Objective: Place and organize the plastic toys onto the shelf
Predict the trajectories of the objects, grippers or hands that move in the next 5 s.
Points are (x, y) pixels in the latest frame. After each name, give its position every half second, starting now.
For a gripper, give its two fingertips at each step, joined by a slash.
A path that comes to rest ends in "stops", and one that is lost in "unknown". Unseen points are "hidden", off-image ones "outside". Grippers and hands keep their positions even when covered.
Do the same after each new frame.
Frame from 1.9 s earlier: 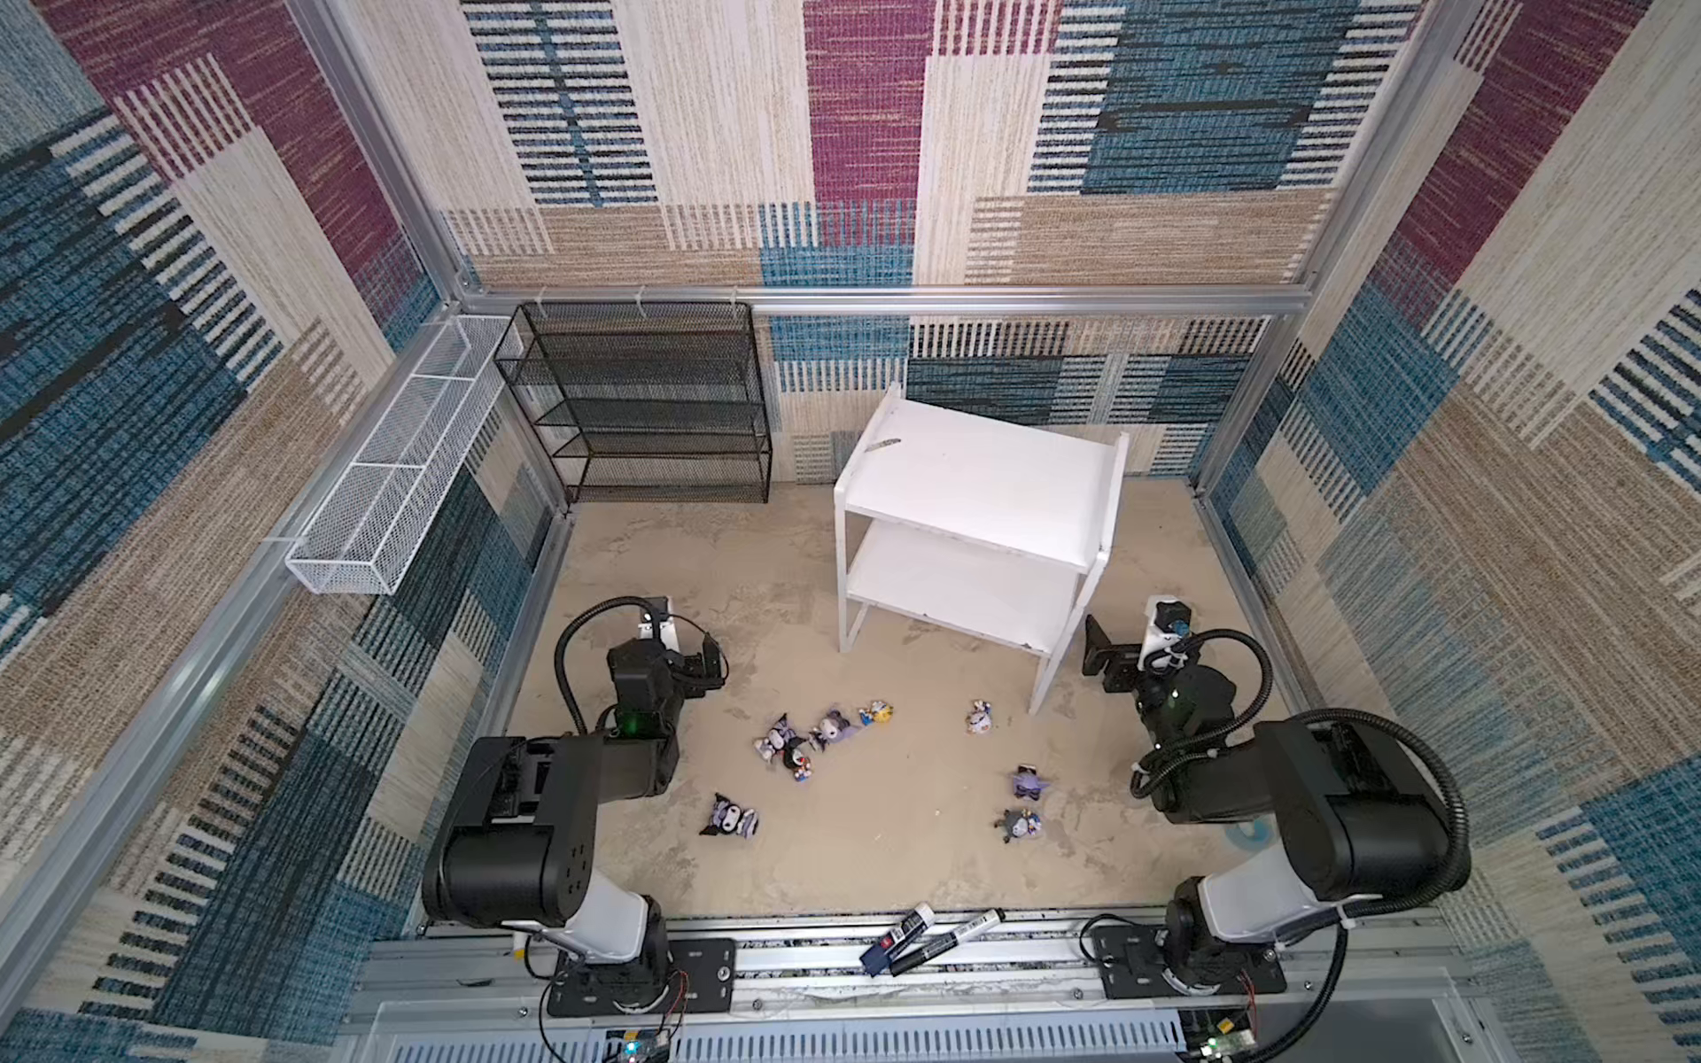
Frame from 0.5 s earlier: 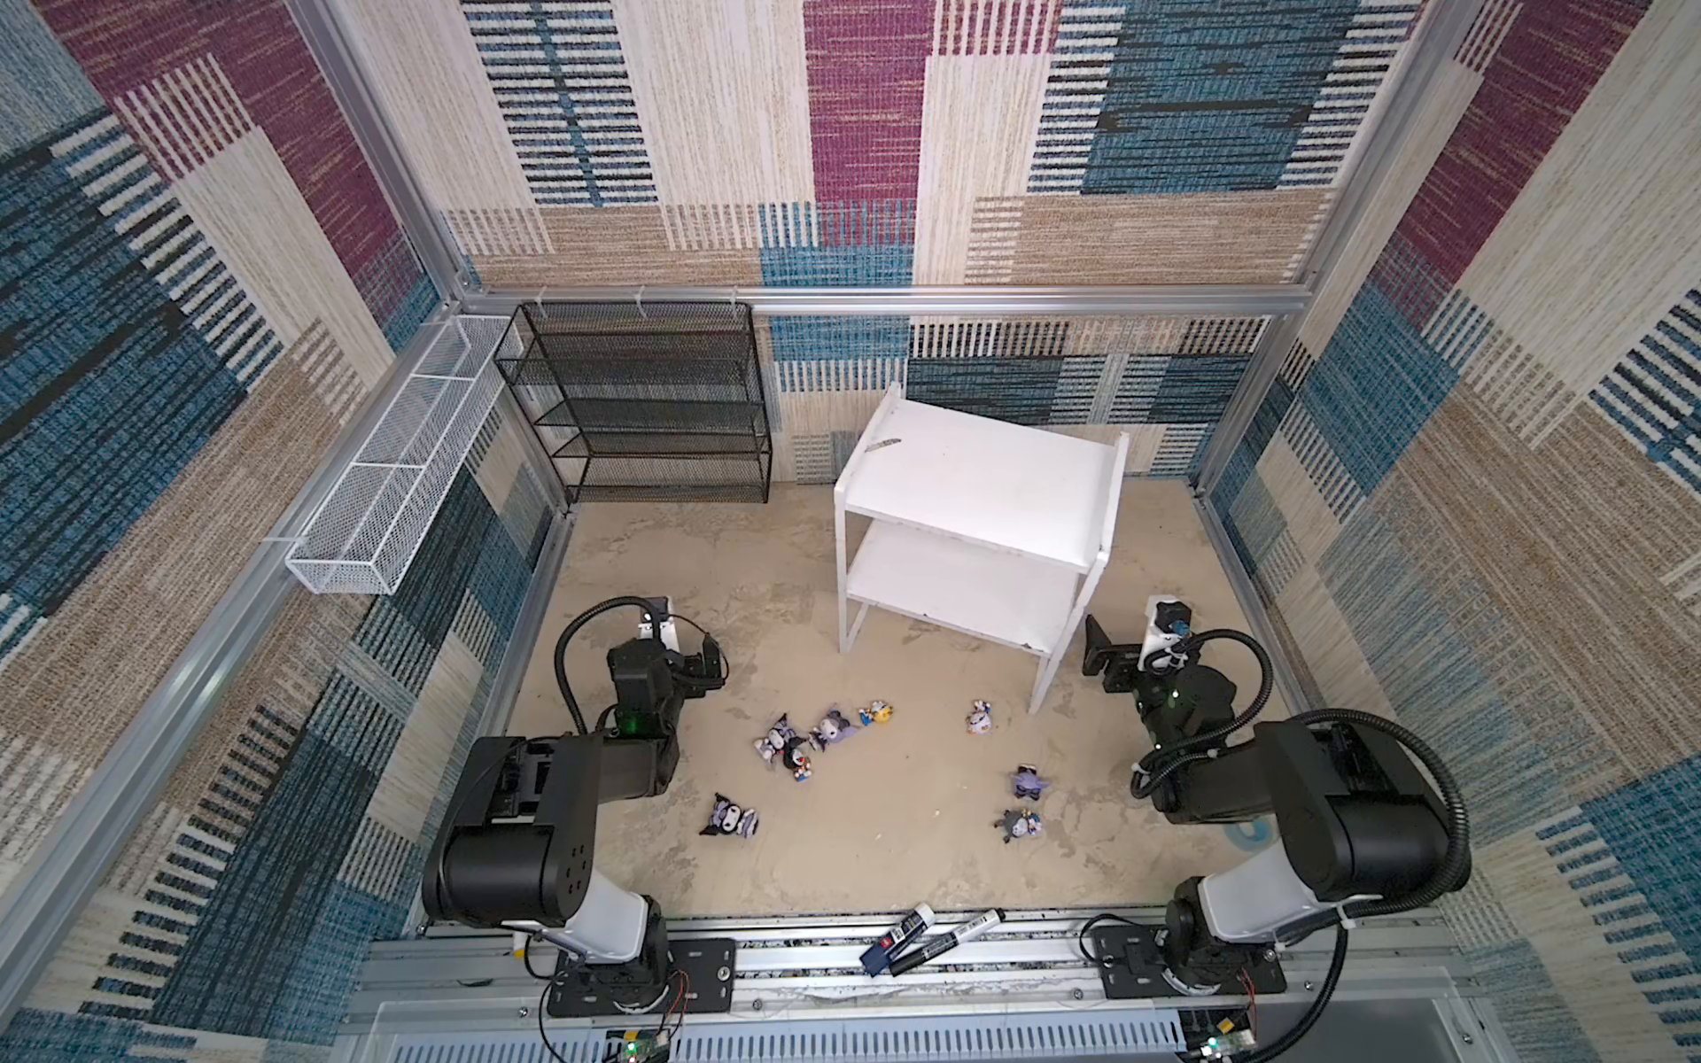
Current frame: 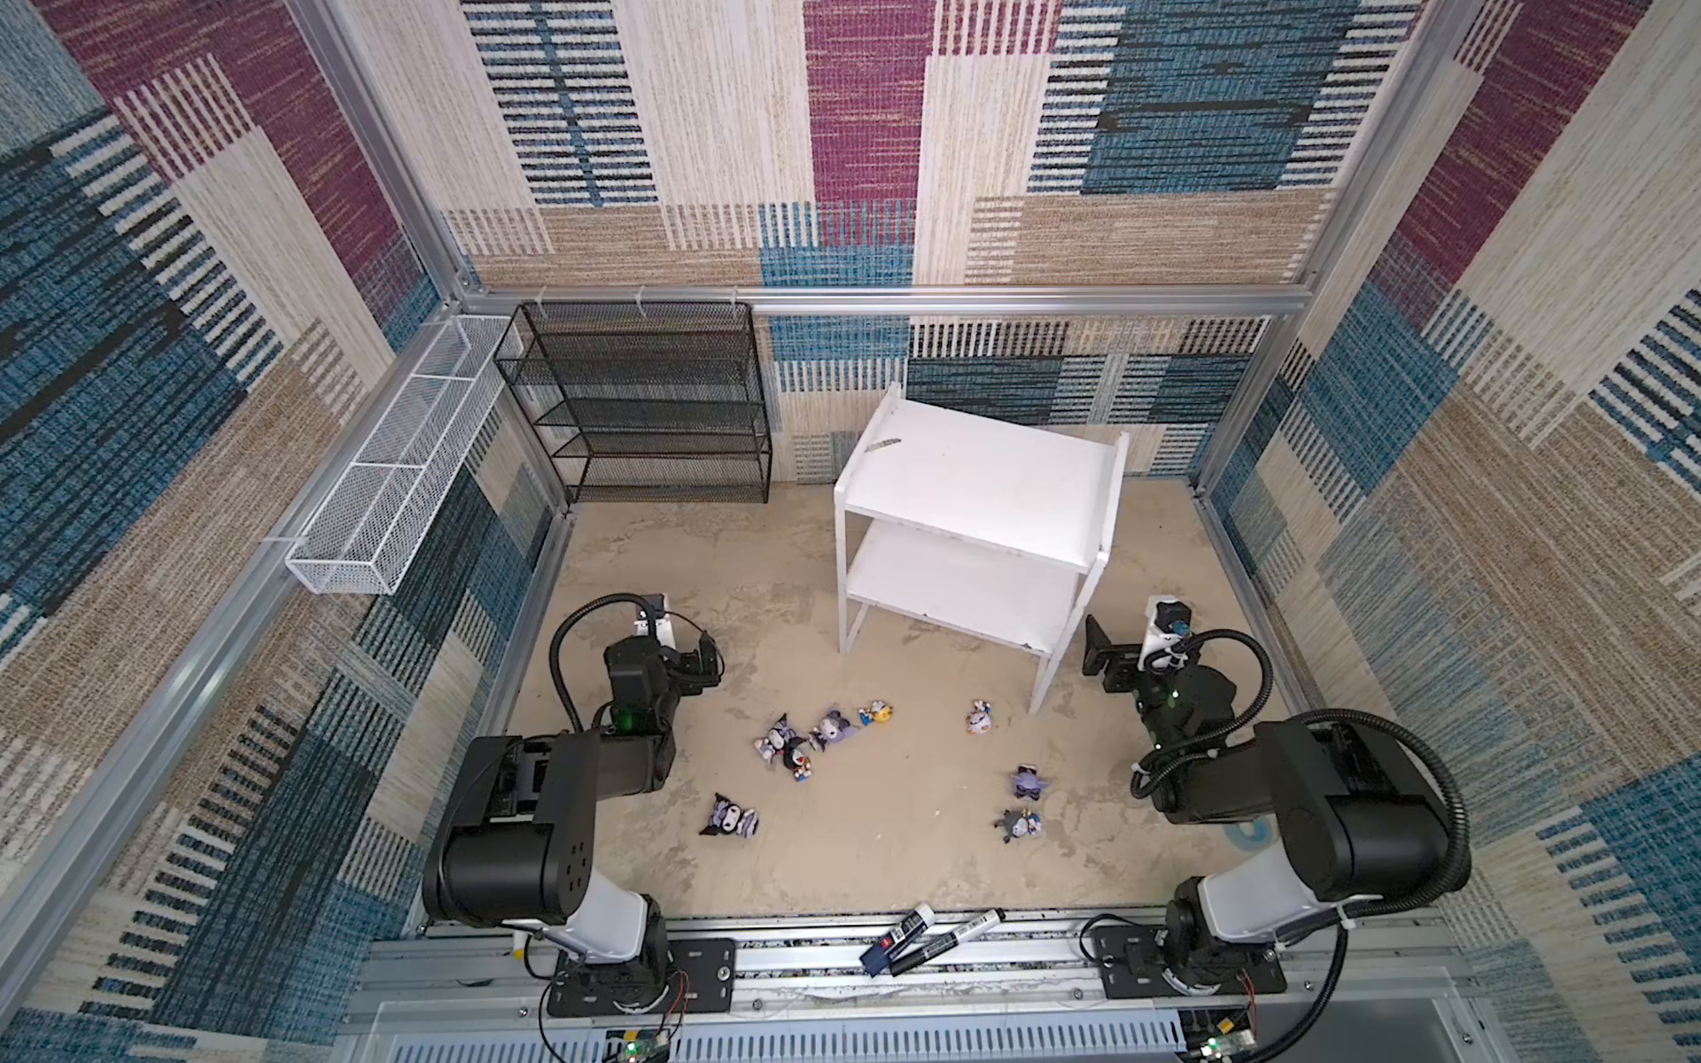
robot's left gripper: (638, 640)/(704, 636) (632, 617)/(700, 612) (637, 636)/(711, 623) (660, 701)/(735, 684) (676, 730)/(750, 712) (675, 731)/(748, 713) (685, 735)/(757, 718) stops
robot's right gripper: (1091, 617)/(1159, 615) (1091, 617)/(1159, 615) (1091, 617)/(1159, 615) (1106, 588)/(1177, 594) (1117, 626)/(1187, 655) (1046, 732)/(1115, 759) (1002, 798)/(1070, 800) (1002, 793)/(1052, 791) (1009, 785)/(1044, 784) (1008, 781)/(1037, 781) (983, 777)/(1011, 771)

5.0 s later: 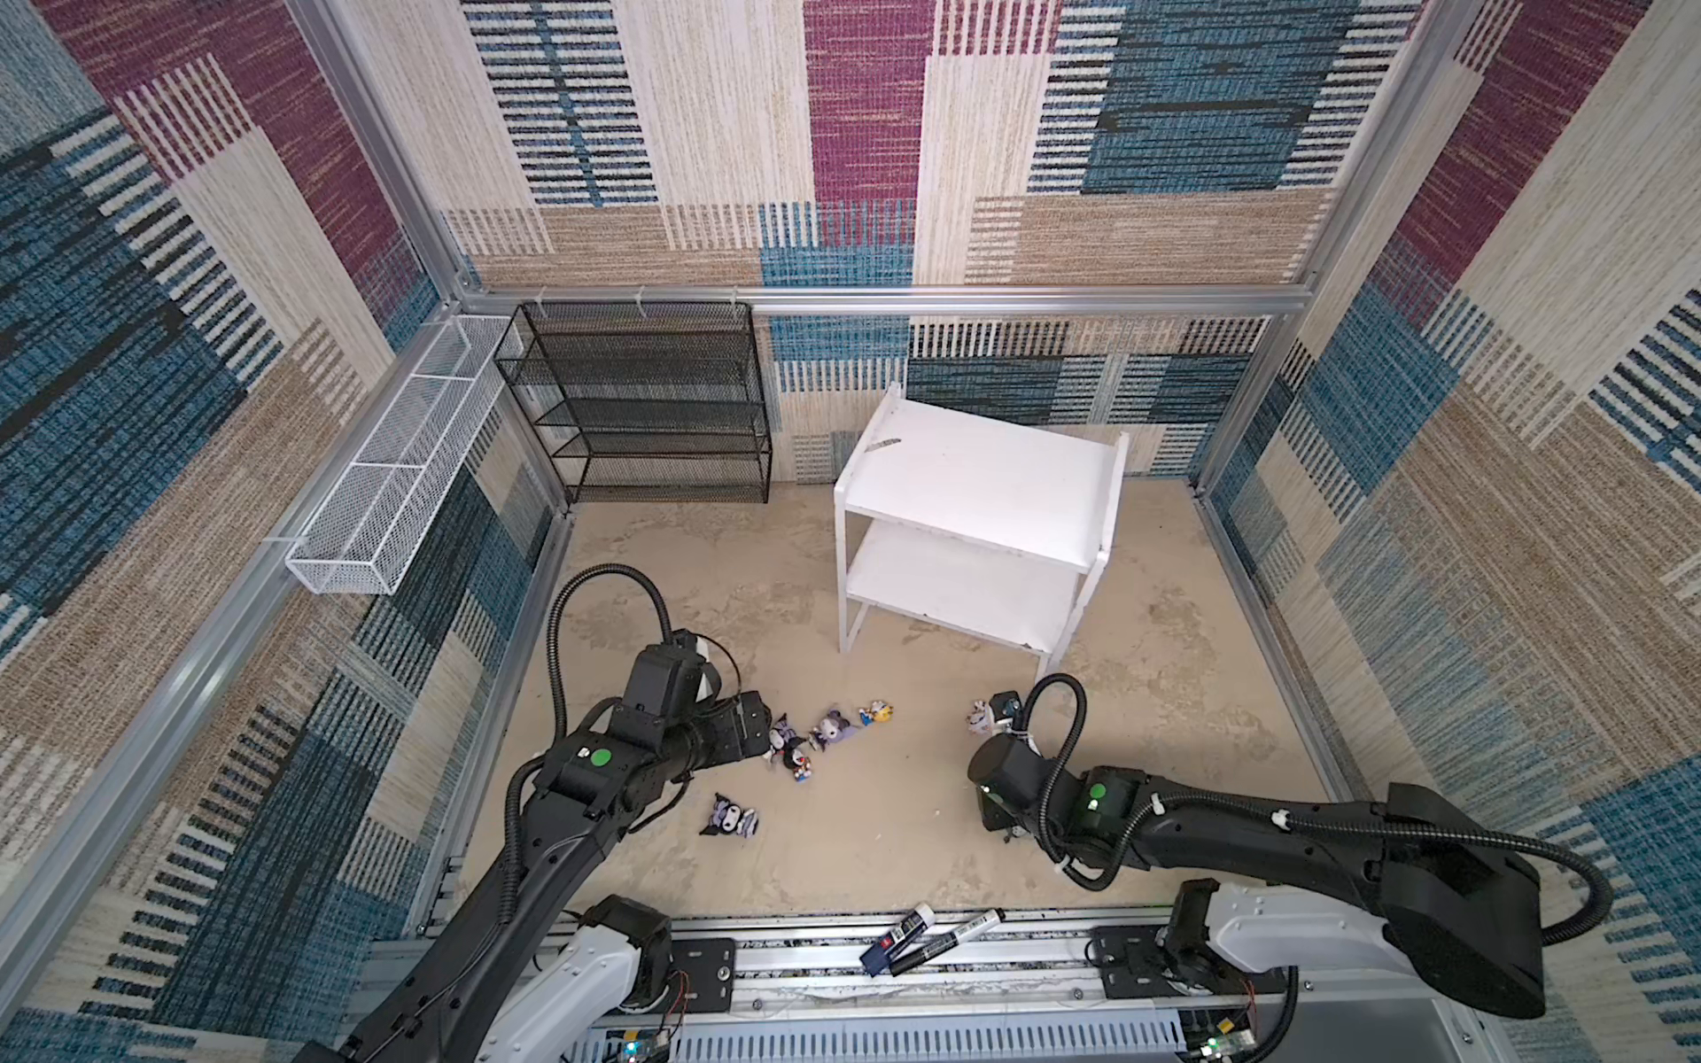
dark purple toy figure: hidden (909, 784) (912, 784) (917, 790) (917, 792) (917, 783) (901, 733) (878, 683) (905, 586) (933, 492) (928, 486)
robot's left gripper: (698, 732)/(768, 716) (714, 728)/(782, 713) (721, 726)/(788, 711) (726, 722)/(792, 708) (730, 722)/(795, 708) (741, 723)/(805, 711) (757, 723)/(818, 726) (748, 694)/(808, 719) (744, 637)/(809, 667) stops
robot's right gripper: (979, 777)/(1007, 771) (909, 800)/(929, 784) (906, 803)/(928, 784) (919, 804)/(950, 781) (913, 816)/(940, 794) (918, 800)/(936, 789) (900, 754)/(919, 741) (878, 706)/(897, 689) (883, 554)/(909, 541) (933, 510)/(959, 500) (929, 506)/(954, 496)

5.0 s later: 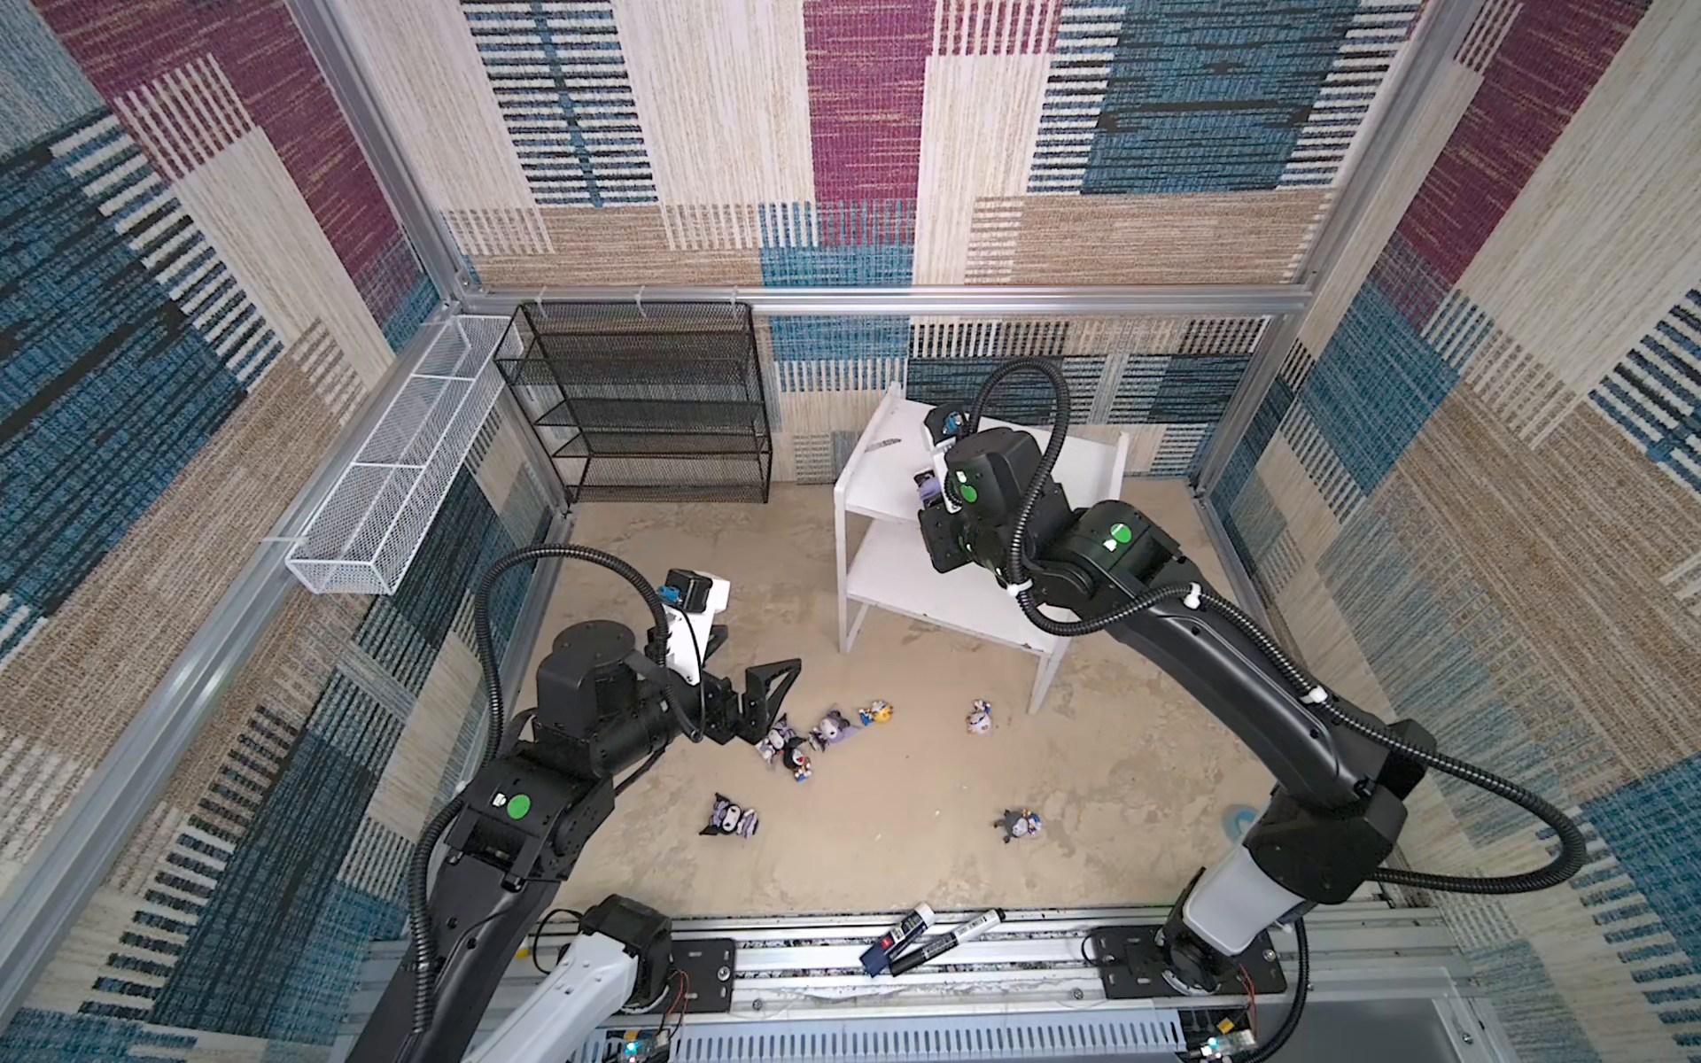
dark purple toy figure: (928, 486) (928, 484) (928, 484) (928, 484) (927, 484) (926, 485) (925, 486) (925, 486) (925, 486) (930, 485) (990, 506)
robot's left gripper: (732, 633)/(799, 666) (728, 632)/(796, 664) (728, 631)/(796, 662) (736, 601)/(804, 635) (786, 563)/(852, 599) (859, 523)/(926, 558) (890, 488)/(945, 511) (894, 489)/(940, 508) (908, 488)/(937, 501) (917, 484)/(934, 491) (982, 511)/(999, 520)
robot's right gripper: (930, 506)/(954, 496) (924, 501)/(956, 488) (938, 466)/(990, 448) (974, 456)/(1031, 439) (940, 484)/(992, 461) (984, 492)/(1043, 466) (1052, 595)/(1121, 553) (1037, 682)/(1094, 642) (1025, 709)/(1078, 681) (1012, 715)/(1065, 700) (979, 759)/(1034, 747)

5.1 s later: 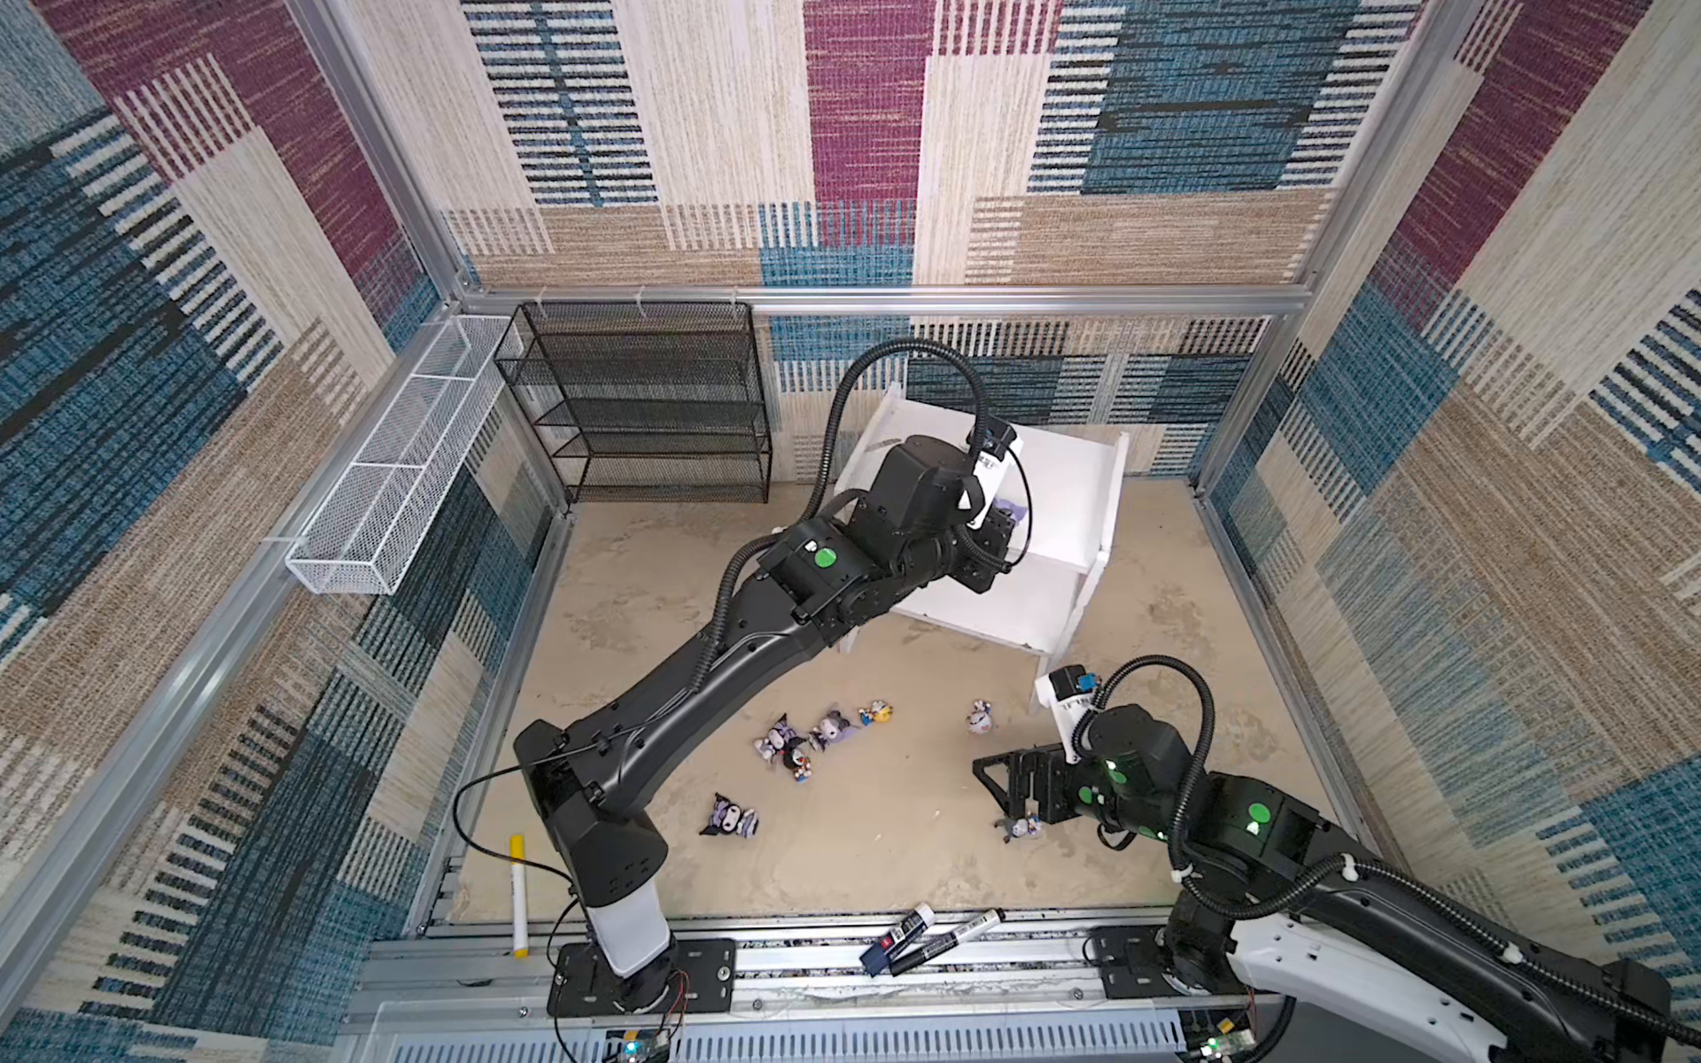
dark purple toy figure: (1007, 513) (1054, 525) hidden hidden hidden (1068, 524) stops
grey toy figure: (1018, 824) (1018, 824) (1018, 824) (1018, 824) (1018, 824) (1018, 824) hidden hidden hidden hidden (858, 773)
robot's left gripper: (995, 517)/(1013, 527) (1040, 529)/(1059, 538) (1053, 531)/(1073, 539) (1061, 529)/(1081, 537) (1050, 522)/(1088, 537) (995, 518)/(1075, 551) (841, 616)/(918, 665) (768, 660)/(844, 708) (711, 688)/(792, 718) (715, 696)/(793, 716) (739, 700)/(810, 708)
robot's right gripper: (975, 767)/(1032, 756) (971, 787)/(1031, 779) (975, 787)/(1036, 781) (976, 787)/(1036, 781) (976, 787)/(1036, 781) (974, 790)/(1035, 784) (977, 808)/(1046, 809) (946, 841)/(1015, 835) (827, 793)/(892, 766) (840, 748)/(895, 724) (828, 743)/(862, 729)

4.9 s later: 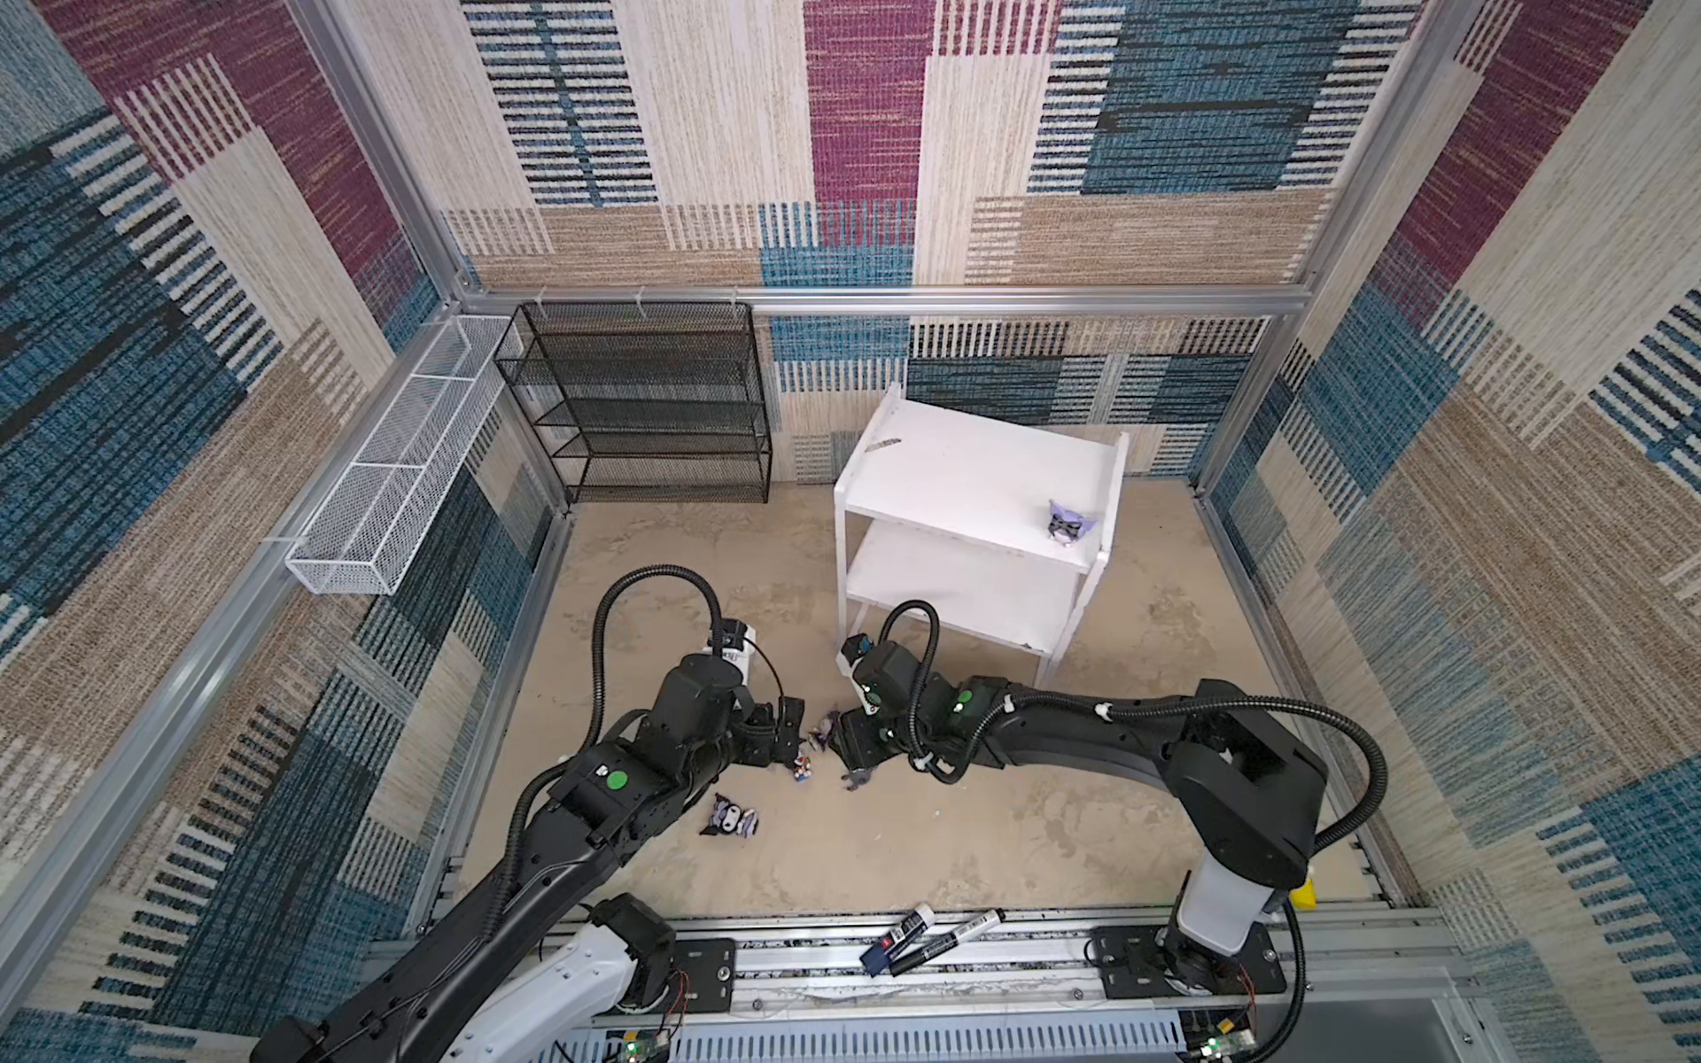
robot's left gripper: (730, 699)/(802, 707) (745, 697)/(814, 701) (723, 701)/(793, 704) (719, 706)/(790, 709) (717, 710)/(788, 712) (717, 712)/(787, 714) (714, 715)/(785, 717) (715, 716)/(786, 718) (715, 718)/(786, 719) (717, 720)/(786, 722) (766, 737)/(814, 725)
robot's right gripper: (829, 740)/(866, 724) (822, 739)/(858, 726) (790, 716)/(824, 703) (825, 741)/(861, 720) (825, 761)/(855, 735) (825, 757)/(849, 732) (829, 748)/(862, 713) (825, 769)/(846, 734) (831, 759)/(841, 743) (832, 760)/(843, 744) (842, 755)/(856, 742)

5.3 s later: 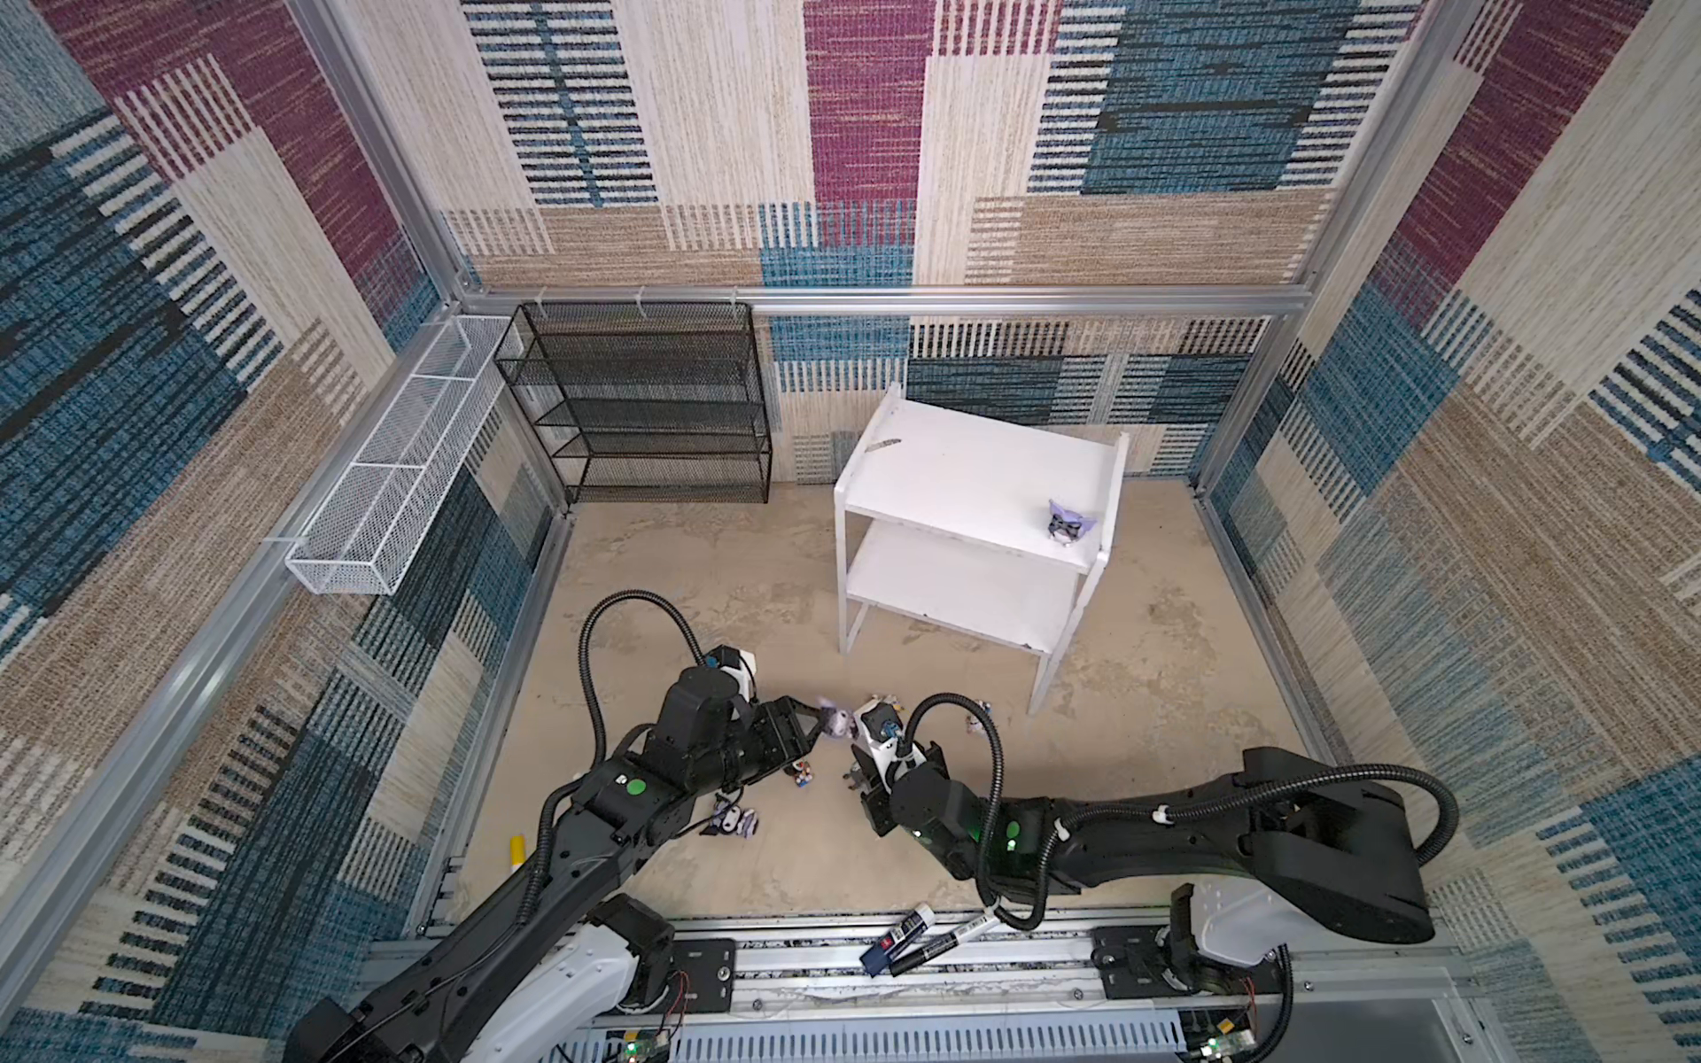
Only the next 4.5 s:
light purple toy figure: (835, 720) (857, 684) (854, 680) (850, 682) (847, 684) (845, 689) (841, 705) (827, 728) stops
black and red toy figure: (795, 765) (781, 823) stops
robot's left gripper: (792, 736)/(825, 717) (793, 725)/(822, 705) (741, 737)/(796, 713) (731, 737)/(792, 719) (729, 738)/(790, 720) (725, 744)/(786, 726) (727, 748)/(788, 730) (774, 738)/(818, 725) (791, 730)/(824, 720) (796, 727)/(823, 719)
robot's right gripper: (854, 748)/(870, 737) (849, 748)/(868, 737) (839, 735)/(873, 716) (843, 714)/(879, 692) (841, 700)/(874, 678) (846, 709)/(862, 696) (839, 728)/(853, 714) (829, 765)/(843, 748) stops

